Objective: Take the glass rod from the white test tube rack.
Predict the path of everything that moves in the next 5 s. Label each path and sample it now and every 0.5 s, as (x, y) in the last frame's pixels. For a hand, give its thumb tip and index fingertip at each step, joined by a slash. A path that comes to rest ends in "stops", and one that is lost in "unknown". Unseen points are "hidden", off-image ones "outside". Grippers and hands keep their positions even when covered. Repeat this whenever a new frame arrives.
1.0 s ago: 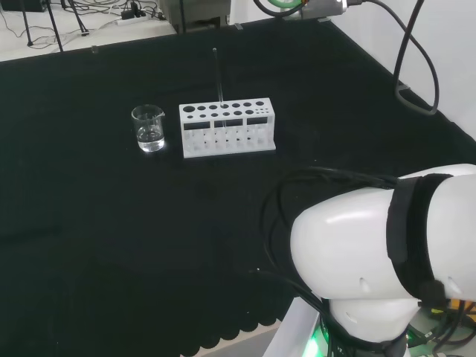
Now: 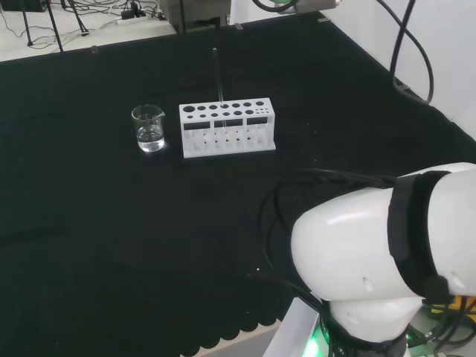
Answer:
five-fingered robot hand: outside outside outside outside outside (208, 3)/(202, 1) (210, 20)/(204, 16) (213, 41)/(207, 36) (213, 55)/(207, 51) (216, 65)/(210, 61) (220, 68)/(213, 65)

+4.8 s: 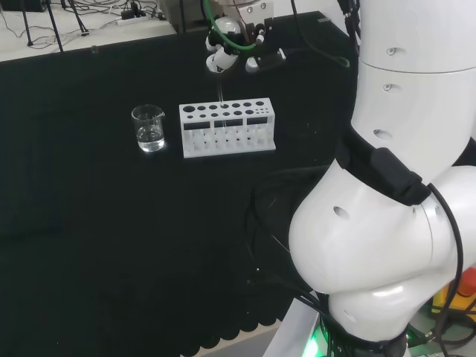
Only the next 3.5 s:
clear glass rod: (220, 93) (220, 93) (220, 93) (220, 93) (219, 92) (219, 84) (218, 71) (218, 58)
five-fingered robot hand: (219, 69)/(213, 65) (222, 67)/(213, 65) (224, 65)/(216, 65) (223, 65)/(215, 64) (220, 65)/(213, 65) (220, 59)/(212, 59) (221, 47)/(213, 48) (221, 36)/(213, 37)

